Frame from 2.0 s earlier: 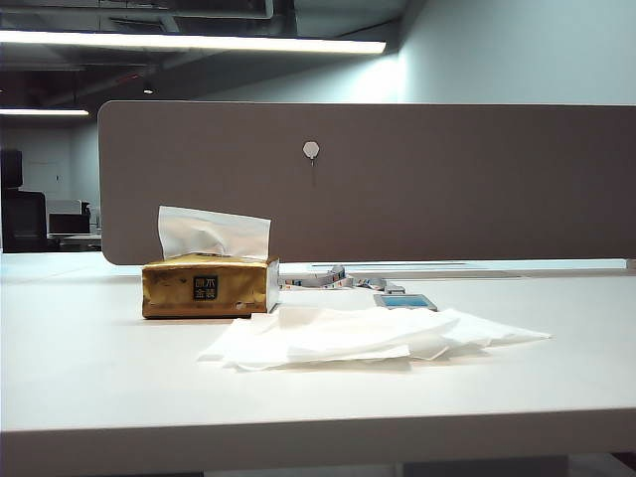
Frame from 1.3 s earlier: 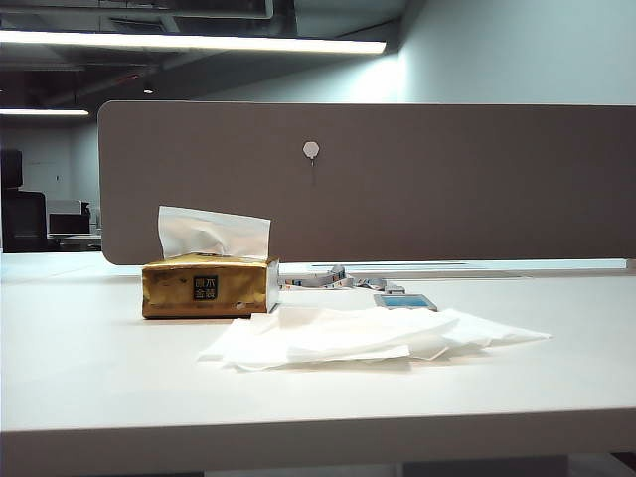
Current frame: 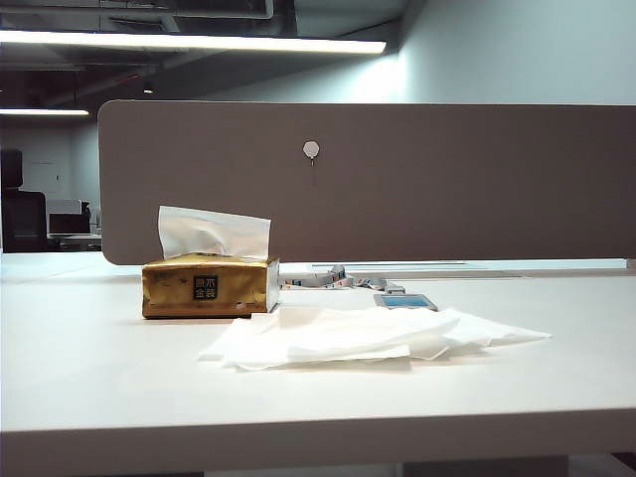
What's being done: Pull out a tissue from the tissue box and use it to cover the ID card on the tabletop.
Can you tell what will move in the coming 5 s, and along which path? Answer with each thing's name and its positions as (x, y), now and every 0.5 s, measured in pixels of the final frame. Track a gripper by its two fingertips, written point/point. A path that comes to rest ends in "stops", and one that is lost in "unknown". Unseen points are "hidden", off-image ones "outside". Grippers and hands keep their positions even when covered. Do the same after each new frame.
robot's right gripper: outside outside outside outside (317, 83)/(318, 84) (283, 141)/(285, 141) (271, 185)/(290, 187) (262, 227)/(289, 229) (258, 225)/(285, 226) (253, 225)/(279, 227) (257, 244)/(262, 244)

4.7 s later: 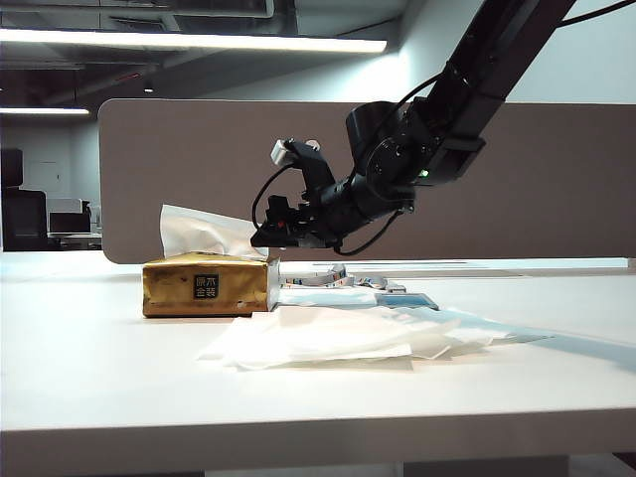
gold tissue box: (210, 286) (210, 286) (211, 284) (223, 283) (229, 282) (229, 282) (229, 282) (231, 281) (238, 279) (265, 280) (265, 281)
white tissue: (212, 236) (209, 236) (210, 229) (220, 232) (225, 234) (225, 234) (226, 233) (230, 228) (237, 220) (250, 190) (243, 151)
robot's right gripper: (252, 243)/(279, 244) (256, 243)/(257, 243) (252, 206)/(254, 206) (269, 108)/(270, 109) (262, 193)/(284, 197) (267, 229)/(294, 234) (255, 234)/(282, 241) (256, 228)/(257, 228) (251, 184)/(252, 185) (248, 131)/(249, 132) (278, 100)/(280, 101)

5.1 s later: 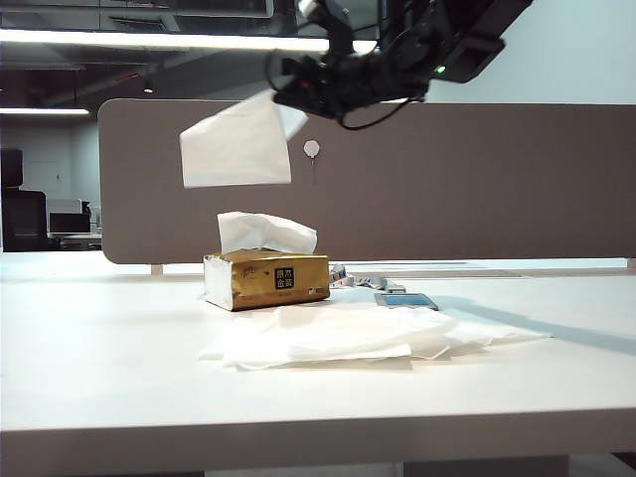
white tissue: (241, 145) (356, 224) (384, 262) (395, 286) (399, 289) stops
robot's right gripper: (282, 103)/(283, 103) (375, 199)/(376, 199) (407, 227)/(408, 227) (444, 275)/(445, 275) (441, 276)/(481, 272) (387, 129)/(437, 140) (443, 9)/(497, 24) outside outside outside outside

